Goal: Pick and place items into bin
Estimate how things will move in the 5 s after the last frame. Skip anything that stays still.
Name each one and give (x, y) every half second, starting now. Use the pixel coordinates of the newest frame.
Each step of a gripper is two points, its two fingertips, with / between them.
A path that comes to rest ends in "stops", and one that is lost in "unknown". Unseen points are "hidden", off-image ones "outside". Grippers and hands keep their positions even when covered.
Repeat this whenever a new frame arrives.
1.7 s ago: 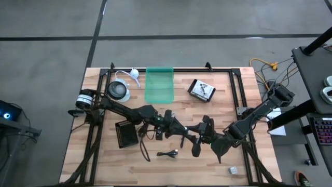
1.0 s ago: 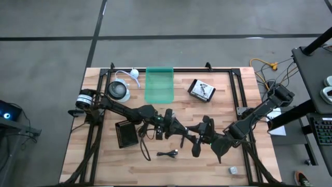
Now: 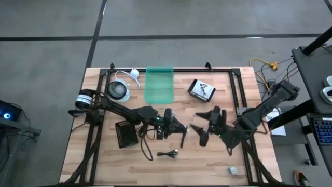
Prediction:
small white charger: (186, 129) (172, 127) (157, 125) hidden hidden hidden hidden hidden hidden hidden hidden
robot's left gripper: (184, 127)/(184, 130) (178, 122)/(178, 126) (167, 122)/(166, 127) (157, 129)/(157, 135) (143, 133)/(142, 138) (127, 136)/(127, 140) (126, 133)/(127, 143) (133, 130)/(133, 142) (137, 131)/(135, 142) stops
robot's right gripper: (189, 124)/(194, 114) (197, 117)/(202, 109) (197, 126)/(201, 118) (198, 130)/(202, 122) (198, 130)/(202, 122) (198, 130)/(201, 122) (199, 132)/(201, 124) (201, 145)/(202, 137) (219, 169)/(218, 159) (226, 182)/(226, 173) (231, 180)/(231, 168)

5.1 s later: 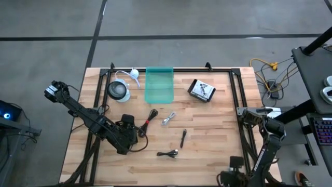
blue and white charger: hidden hidden hidden hidden (210, 161) (206, 155) (203, 146) (200, 151) stops
robot's left gripper: (139, 131)/(137, 143) (139, 131)/(137, 143) (139, 131)/(137, 143) (139, 131)/(137, 143) (141, 132)/(138, 143) (156, 139)/(153, 150) (171, 143)/(172, 149) (190, 144)/(191, 150) (197, 148)/(197, 153) stops
robot's right gripper: (231, 179)/(231, 167) (231, 175)/(230, 164) (232, 176)/(231, 165) (234, 174)/(232, 167) (220, 167)/(220, 162) (205, 158)/(207, 153) (201, 146)/(203, 141) (197, 155)/(199, 149) stops

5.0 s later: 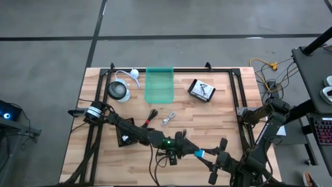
blue and white charger: (199, 153) (197, 150) (195, 147) (179, 138) (163, 130) (154, 128) (149, 127) hidden hidden hidden hidden
robot's left gripper: (198, 149)/(198, 151) (198, 148)/(198, 151) (196, 141)/(196, 144) (179, 132)/(178, 136) (160, 125)/(159, 129) (155, 124)/(154, 128) (150, 124)/(149, 128) (146, 128)/(143, 133) (141, 126)/(139, 131) (133, 124)/(131, 129) (128, 126)/(126, 132)
robot's right gripper: (197, 155)/(199, 149) (196, 155)/(199, 148) (200, 148)/(205, 137) (204, 140)/(208, 131) (204, 136)/(208, 129) (204, 136)/(208, 128) (203, 134)/(207, 127) (200, 127)/(205, 120) stops

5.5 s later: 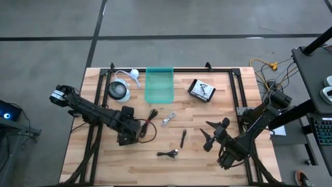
black cable with red tie: (147, 123) (147, 123) (147, 123) (147, 123) (147, 121) (153, 114) (160, 100) (162, 90) (161, 88) (162, 91) (162, 90)
robot's left gripper: (133, 122)/(131, 132) (150, 116)/(153, 124) (148, 111)/(152, 119) (149, 114)/(151, 120) (151, 118)/(152, 118) (160, 112)/(160, 113) (166, 101)/(166, 102) (166, 88)/(166, 88) (165, 81)/(164, 85) (169, 95)/(167, 102) (175, 95)/(172, 102)

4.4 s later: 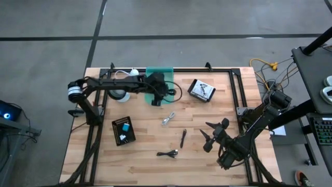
black cable with red tie: (162, 91) (162, 90) (163, 90) (161, 86) (161, 83) stops
robot's left gripper: (168, 87)/(167, 94) (173, 95)/(170, 102) (178, 87)/(175, 93) (172, 84)/(170, 88) (167, 77)/(166, 79) (168, 77)/(168, 80) (171, 80)/(169, 86) (167, 69)/(167, 75) (167, 80)/(167, 86) (169, 101)/(170, 107) (166, 113)/(169, 118)

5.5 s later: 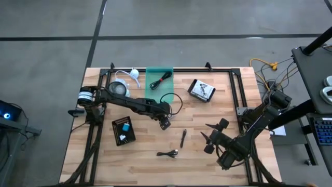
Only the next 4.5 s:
bundled white cable: (169, 118) (169, 118) (169, 118) hidden (163, 91) stops
robot's left gripper: (166, 116)/(169, 120) (166, 119)/(169, 123) (171, 118)/(171, 119) (162, 86)/(162, 87) (158, 83)/(160, 87) (167, 91)/(168, 99) (169, 130)/(166, 139) (167, 154)/(163, 163) (165, 152)/(164, 161) (165, 152)/(163, 157)

